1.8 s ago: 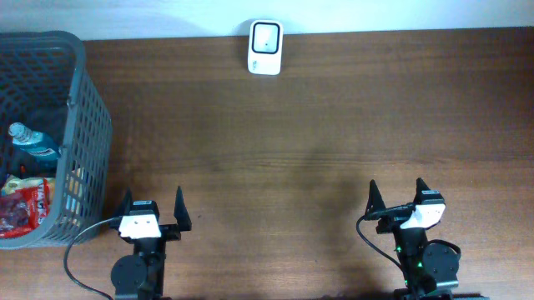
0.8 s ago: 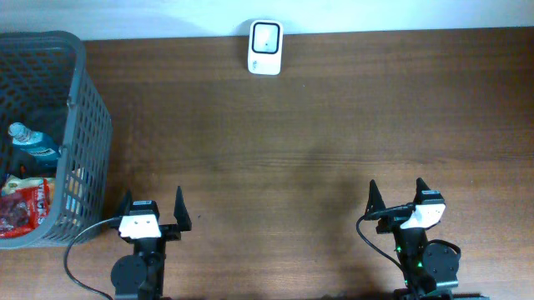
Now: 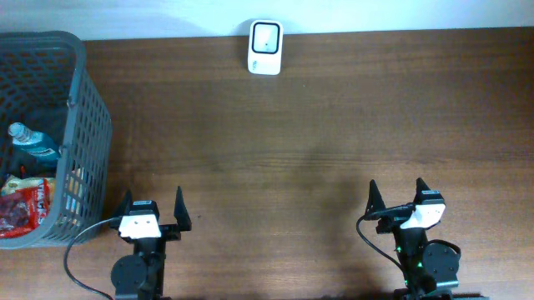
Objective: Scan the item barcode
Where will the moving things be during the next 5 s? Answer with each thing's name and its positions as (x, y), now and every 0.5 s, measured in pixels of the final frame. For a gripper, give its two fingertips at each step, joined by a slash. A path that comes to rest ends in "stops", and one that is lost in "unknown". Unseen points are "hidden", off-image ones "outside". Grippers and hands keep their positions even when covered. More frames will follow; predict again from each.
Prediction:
robot's left gripper: (132, 191)/(177, 188) (132, 191)/(177, 188) (134, 184)/(181, 184) (135, 173)/(186, 182) (95, 111)/(160, 122) (123, 96)/(177, 107) (118, 86)/(170, 88) (17, 58)/(76, 43) outside/(5, 70) (1, 138)/(30, 100) (24, 159)/(42, 120)

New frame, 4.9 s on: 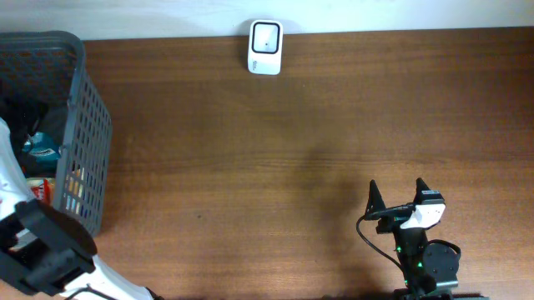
teal mouthwash bottle: (36, 143) (36, 143) (36, 143) (36, 143) (37, 142) (34, 110) (20, 48) (193, 42) (303, 79) (325, 106) (320, 118)
robot's left gripper: (21, 160)/(40, 120) (32, 162)/(50, 126) (28, 155)/(41, 126) (31, 152)/(41, 131) (33, 148)/(39, 135) (16, 120)/(21, 106) outside/(2, 44) (199, 34)/(211, 25) (307, 71)/(321, 69) (320, 94)/(336, 96) (319, 97)/(334, 100)

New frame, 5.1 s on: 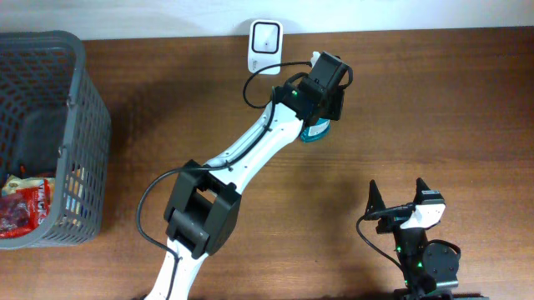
robot's left gripper: (319, 98)/(335, 101) (312, 88)/(331, 90) (320, 79)/(342, 82) (285, 45)/(311, 44) (114, 40)/(149, 21) (0, 90)/(33, 52) (10, 126)/(42, 85) (6, 159)/(33, 117) (6, 190)/(24, 149) (33, 206)/(50, 170) (37, 204)/(47, 185)

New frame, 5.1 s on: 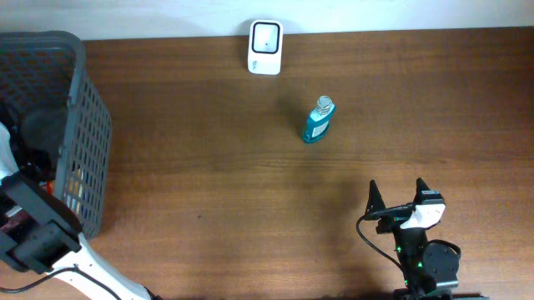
yellow snack bag: (45, 193) (50, 167) (38, 102) (83, 54) (215, 77) (237, 111) (248, 127) stops
red candy packet: (23, 205) (20, 184) (8, 123) (50, 63) (181, 75) (194, 103) (199, 117) stops
robot's left gripper: (38, 203)/(47, 188) (25, 171)/(25, 171) (8, 101)/(8, 101) (56, 34)/(56, 34) (199, 55)/(199, 55) (218, 89)/(222, 88) (203, 83)/(228, 80) (100, 60)/(142, 41) outside (32, 178)/(55, 141) (55, 190)/(73, 161)

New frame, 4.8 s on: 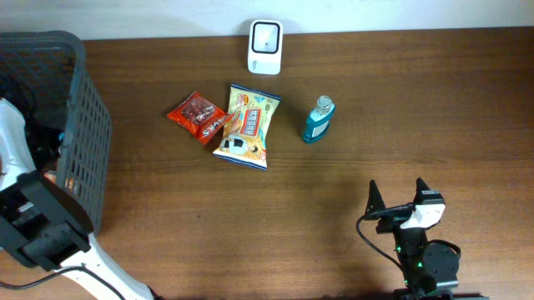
small orange pack: (59, 184) (59, 184) (60, 184) (44, 151) (29, 118) (74, 108) (161, 114) (247, 120) (282, 122) stops
robot's left gripper: (51, 187)/(69, 158) (60, 194)/(73, 175) (61, 192)/(69, 181) (71, 194)/(71, 193) (28, 146)/(28, 145) (106, 55)/(107, 54) (235, 77)/(236, 77) (263, 90)/(297, 86) (248, 73)/(285, 73) (106, 62)/(153, 42) (14, 99)/(50, 65)

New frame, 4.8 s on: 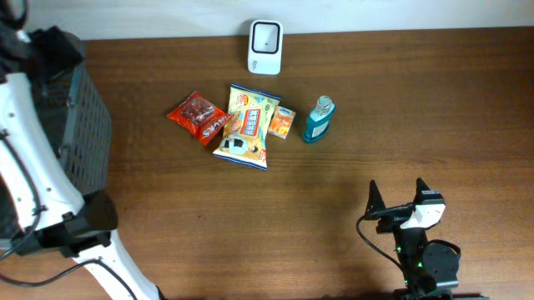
black and red wrapper: hidden (40, 173) (40, 173) (40, 173) (40, 173) (40, 173) (41, 173) (38, 157) (24, 103) (80, 56) (220, 70)
robot's left gripper: (35, 89)/(74, 58) (17, 114)/(53, 79) (1, 144)/(33, 105) (34, 155)/(51, 132) (40, 170)/(52, 147) (46, 188)/(56, 165) (45, 176)/(50, 163) (49, 170)/(50, 168) (17, 101)/(17, 100) (73, 43)/(73, 43) (239, 79)/(239, 79)

